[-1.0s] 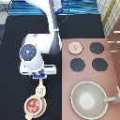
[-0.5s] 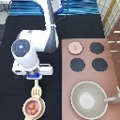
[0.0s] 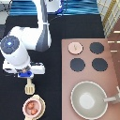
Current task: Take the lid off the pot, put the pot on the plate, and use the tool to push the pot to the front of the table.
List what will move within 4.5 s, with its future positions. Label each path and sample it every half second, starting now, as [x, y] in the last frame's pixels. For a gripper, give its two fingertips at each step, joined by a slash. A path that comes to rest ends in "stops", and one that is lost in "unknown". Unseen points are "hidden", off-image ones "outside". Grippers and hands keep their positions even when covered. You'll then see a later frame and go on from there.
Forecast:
cream slotted spatula: [29, 82] [29, 88] [31, 95] [32, 88] [34, 82] [36, 81] [38, 80] [39, 79] [39, 80] [39, 78]
pink pot: [32, 108] [32, 112] [34, 118] stops
cream plate: [35, 108] [35, 111] [36, 118] stops
reddish-brown toy food: [32, 108] [33, 112] [32, 118] stops
gripper: [28, 74]/[31, 74] [27, 79]/[30, 79] [29, 85]/[32, 85] [28, 79]/[32, 79] [30, 75]/[33, 75] [33, 73]/[36, 73] [35, 71]/[39, 71] [37, 70]/[40, 70] [38, 70]/[41, 70] [38, 69]/[41, 69]

